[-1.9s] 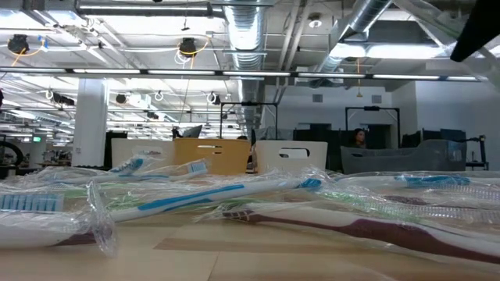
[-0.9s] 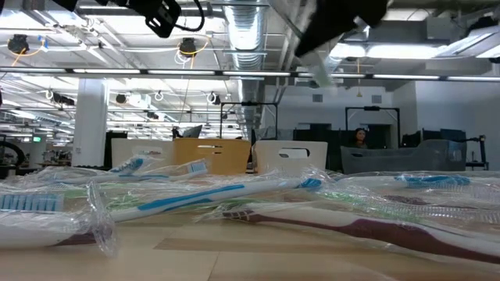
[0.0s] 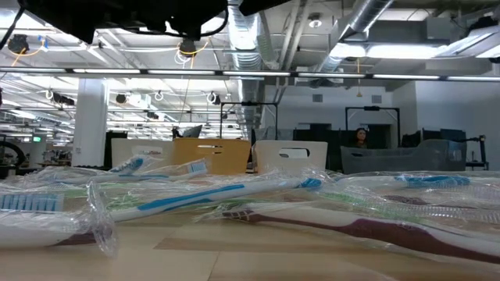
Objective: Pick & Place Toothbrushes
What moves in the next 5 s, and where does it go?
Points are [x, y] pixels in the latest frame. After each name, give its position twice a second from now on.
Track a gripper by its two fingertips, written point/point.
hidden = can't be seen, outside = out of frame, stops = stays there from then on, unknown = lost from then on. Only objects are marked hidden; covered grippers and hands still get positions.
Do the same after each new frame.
wrapped green toothbrush: [258, 17] [248, 23] [245, 28] [242, 33] [238, 37] [239, 53] [233, 61] [221, 55] [222, 89] [213, 117] [211, 134]
robot's left gripper: [225, 0]/outside outside outside outside outside outside [224, 14]/[224, 13] [226, 28]/[226, 27] [233, 78]/[234, 78] [226, 110]/[227, 110] [221, 129]/[221, 128]
robot's right gripper: [244, 14]/[244, 14] [239, 27]/[240, 27] [233, 43]/[233, 43] [229, 41]/[229, 41] [228, 41]/[230, 44] [264, 74]/[266, 75] [325, 72]/[328, 70] [336, 62]/[339, 62] [338, 55]/[342, 55] [338, 56]/[341, 57] [334, 60]/[338, 60]

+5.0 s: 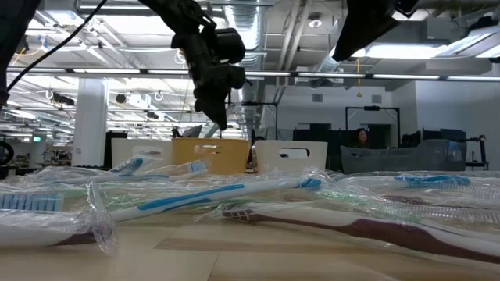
robot's left gripper: [221, 129]/[221, 128] [216, 134]/[217, 133] [215, 135]/[218, 133] [218, 95]/[221, 91] [207, 63]/[205, 55] [200, 70]/[197, 62] [199, 71]/[197, 62] [194, 83]/[191, 75] stops
robot's right gripper: [334, 60]/[338, 60] [331, 62]/[335, 61] [331, 62]/[334, 61] [372, 77]/[375, 75] [410, 98]/[413, 95] [404, 118]/[407, 117] [380, 129]/[382, 129] [357, 159]/[358, 158] [343, 165]/[345, 164] [338, 163]/[341, 162] [338, 163]/[341, 162]

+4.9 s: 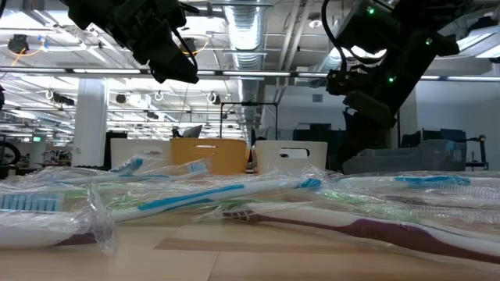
wrapped purple toothbrush: hidden hidden hidden hidden hidden hidden hidden hidden hidden [367, 167] [383, 117]
robot's right gripper: [338, 163]/[341, 162] [330, 158]/[334, 158] [329, 158]/[334, 158] [330, 158]/[333, 157] [330, 158]/[333, 157] [331, 176]/[336, 174] [322, 192]/[327, 187] [331, 198]/[332, 197] [329, 189]/[329, 189] [328, 165]/[328, 165] [350, 110]/[350, 110]

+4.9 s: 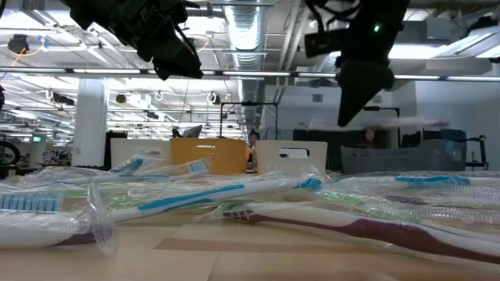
wrapped purple toothbrush: [378, 125] [405, 85] [396, 104] [398, 129] [396, 145] hidden hidden hidden hidden hidden hidden
robot's right gripper: [342, 122]/[342, 122] [376, 77]/[376, 77] [360, 99]/[360, 99] [367, 125]/[367, 125] [373, 148]/[373, 148] [375, 159]/[376, 159] [371, 153]/[377, 150] [371, 126]/[379, 133] [354, 82]/[351, 101] [308, 74]/[311, 86] [306, 90]/[313, 97]

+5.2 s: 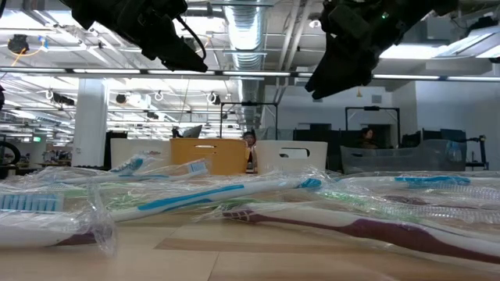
robot's left gripper: [205, 69]/[201, 64] [203, 72]/[199, 67] [193, 86]/[188, 79] [189, 75]/[182, 65] [190, 73]/[184, 63] [191, 72]/[185, 62] stops
robot's right gripper: [307, 91]/[313, 99] [309, 95]/[316, 102] [308, 93]/[314, 100] [343, 109]/[338, 110] [394, 131]/[387, 131] [391, 137]/[388, 138] [388, 181]/[382, 173] [374, 172]/[369, 167] [372, 181]/[369, 175] [365, 179]/[362, 174] [366, 180]/[363, 175]

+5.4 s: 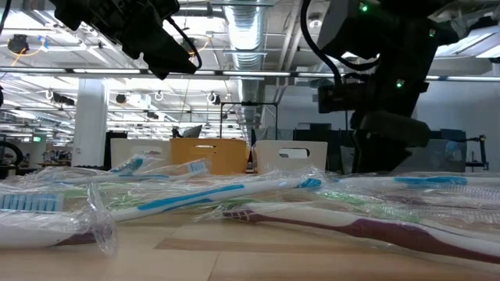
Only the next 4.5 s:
wrapped purple toothbrush: hidden hidden hidden [352, 160] [356, 120] [377, 72] [364, 14] [281, 9] [257, 10] [253, 13]
robot's left gripper: [194, 70]/[187, 60] [194, 71]/[187, 60] [193, 71]/[187, 60] [193, 71]/[187, 61] [193, 71]/[187, 61] [193, 70]/[186, 60] [208, 10]/[201, 0] [227, 11]/outside outside [249, 4]/outside
robot's right gripper: [366, 212]/[362, 201] [371, 201]/[371, 200] [371, 197]/[371, 197] [371, 158]/[371, 158] [377, 121]/[377, 121] [377, 68]/[377, 68] [342, 0]/[342, 0] outside [253, 2]/[253, 2] [253, 7]/[253, 7]

